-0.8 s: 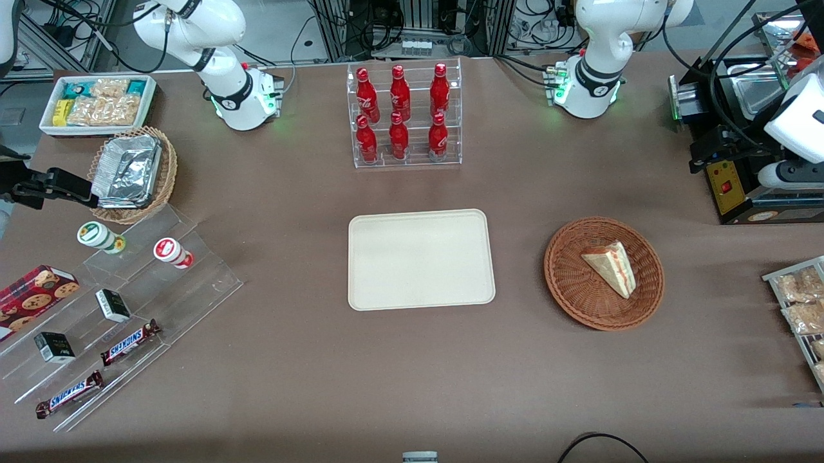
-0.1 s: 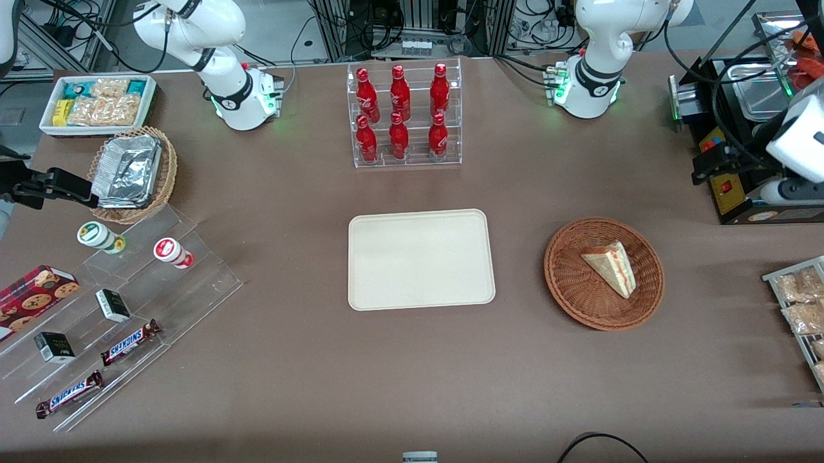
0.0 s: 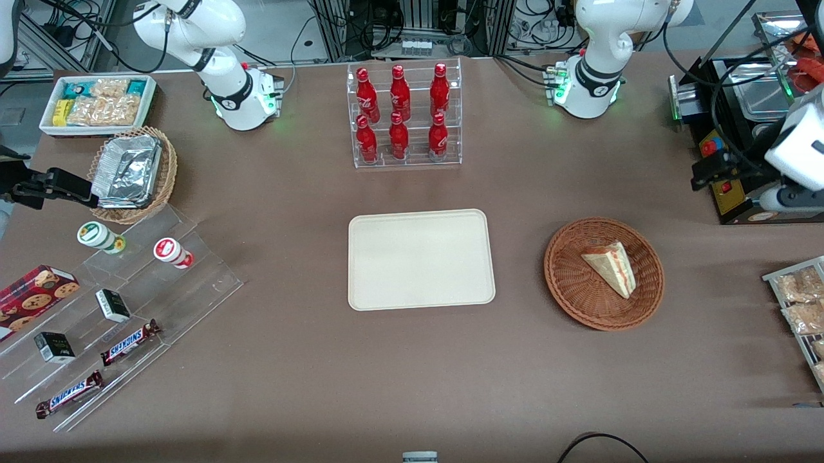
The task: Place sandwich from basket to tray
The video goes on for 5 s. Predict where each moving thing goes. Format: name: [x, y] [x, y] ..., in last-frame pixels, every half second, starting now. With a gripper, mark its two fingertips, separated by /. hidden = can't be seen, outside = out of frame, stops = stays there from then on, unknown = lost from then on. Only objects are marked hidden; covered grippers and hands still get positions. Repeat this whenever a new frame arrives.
triangular sandwich: [612, 268] [612, 268] [612, 268] [612, 268] [612, 268] [612, 268] [613, 269] [615, 270] [598, 266] [517, 270] [462, 271]
gripper: [695, 186]/[750, 184] [668, 245]/[713, 237] [630, 270]/[662, 253] [612, 272]/[640, 254] [603, 276]/[629, 259] [599, 273]/[625, 255] [601, 270]/[614, 261] [621, 266]/[628, 261] [592, 259]/[599, 256] [496, 263]/[504, 261] [451, 265]/[458, 264]

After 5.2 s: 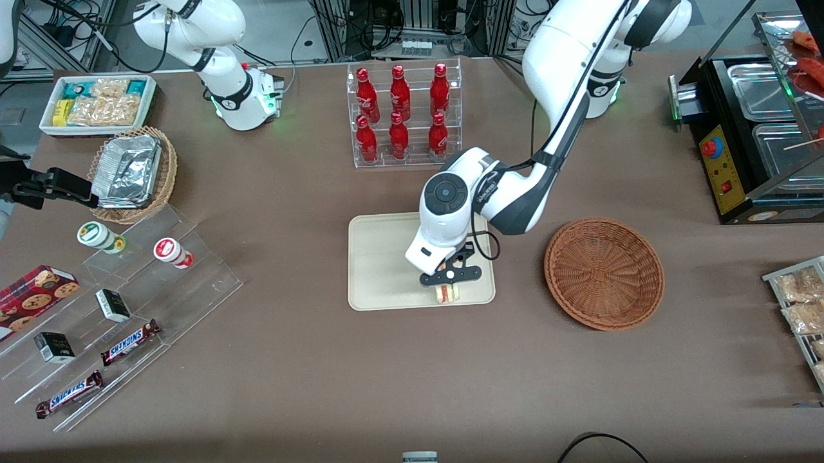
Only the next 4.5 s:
triangular sandwich: [445, 271] [433, 269] [418, 257] stops
gripper: [440, 265]/[448, 264] [429, 264]/[437, 263] [414, 249]/[421, 249] [406, 251]/[428, 250] [420, 256]/[459, 247] [517, 241]/[560, 222] [608, 232]/[656, 215] [679, 204]/[733, 195] [702, 180]/[758, 177] [708, 183]/[765, 181]

